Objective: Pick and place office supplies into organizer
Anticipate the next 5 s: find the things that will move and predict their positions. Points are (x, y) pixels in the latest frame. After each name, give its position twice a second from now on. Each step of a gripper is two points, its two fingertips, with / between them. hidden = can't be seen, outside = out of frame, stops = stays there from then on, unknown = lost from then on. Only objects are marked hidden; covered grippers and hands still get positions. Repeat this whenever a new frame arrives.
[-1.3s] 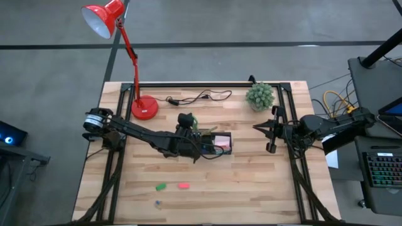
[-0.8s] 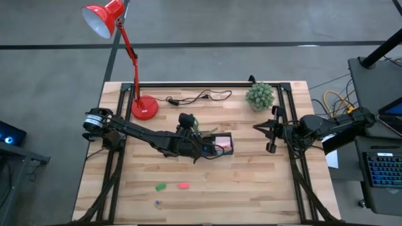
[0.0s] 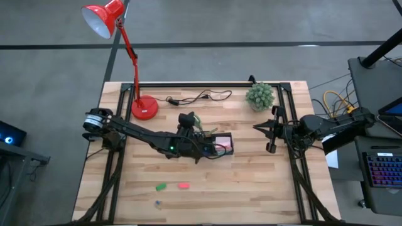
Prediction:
robot's left gripper: (192, 111)/(192, 112) (193, 113)/(192, 114) (195, 114)/(195, 114) (195, 118)/(195, 119) (197, 120)/(197, 121) (197, 119)/(197, 122) (201, 123)/(200, 127) (200, 122)/(199, 126) (197, 126)/(198, 131) (190, 146)/(191, 154) (172, 168)/(174, 175)

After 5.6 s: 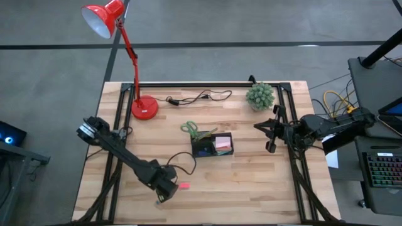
robot's left gripper: (162, 182)/(165, 188) (162, 182)/(164, 189) (163, 184)/(165, 190) (163, 185)/(164, 189) (163, 187)/(163, 188) (163, 185)/(164, 186) (173, 172)/(173, 174) (198, 151)/(198, 152) (206, 146)/(205, 147) stops

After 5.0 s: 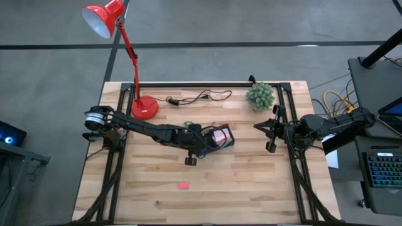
robot's left gripper: (205, 145)/(204, 147) (205, 142)/(204, 147) (206, 145)/(206, 150) (196, 160)/(195, 165) (189, 179)/(189, 184) (186, 183)/(187, 192) (185, 183)/(186, 192) (185, 183)/(186, 190) (185, 186)/(185, 187) (186, 187)/(186, 188) (194, 178)/(194, 180)

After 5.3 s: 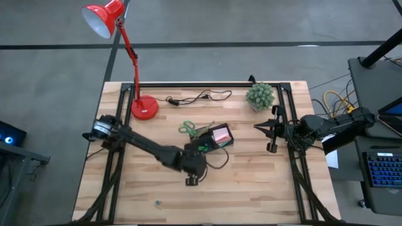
robot's left gripper: (202, 165)/(202, 166) (205, 144)/(206, 145) (205, 143)/(205, 144) (205, 143)/(206, 147) (205, 150)/(206, 154) (193, 179)/(193, 184) (164, 203)/(166, 207) (157, 202)/(160, 206) (157, 201)/(159, 205) (157, 201)/(159, 206) (157, 201)/(161, 208)

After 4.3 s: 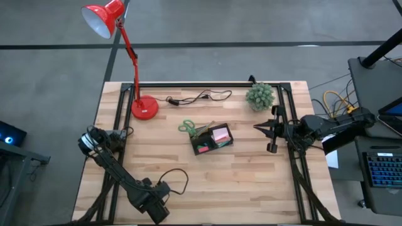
robot's left gripper: (157, 201)/(160, 206) (157, 202)/(160, 207) (157, 200)/(160, 208) (157, 201)/(160, 207) (157, 204)/(158, 206) (157, 206)/(157, 207) (161, 204)/(162, 205) (180, 183)/(180, 184) (204, 153)/(204, 154) (207, 143)/(207, 144) (207, 143)/(207, 145)

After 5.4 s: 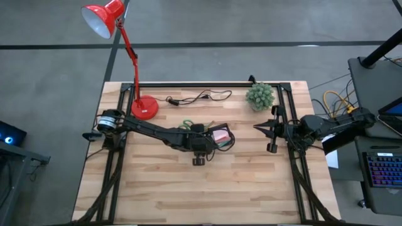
robot's left gripper: (207, 142)/(207, 146) (218, 153)/(218, 154) (213, 139)/(213, 140) (179, 116)/(179, 116) (164, 122)/(164, 122) (158, 126)/(158, 126) (158, 128)/(158, 128) (158, 128)/(158, 128) stops
robot's right gripper: (253, 126)/(253, 126) (253, 126)/(253, 126) (253, 126)/(253, 126) (253, 126)/(253, 126) (253, 127)/(253, 127) (252, 127)/(252, 127) (249, 143)/(249, 143) (248, 129)/(248, 129) (251, 127)/(251, 127) stops

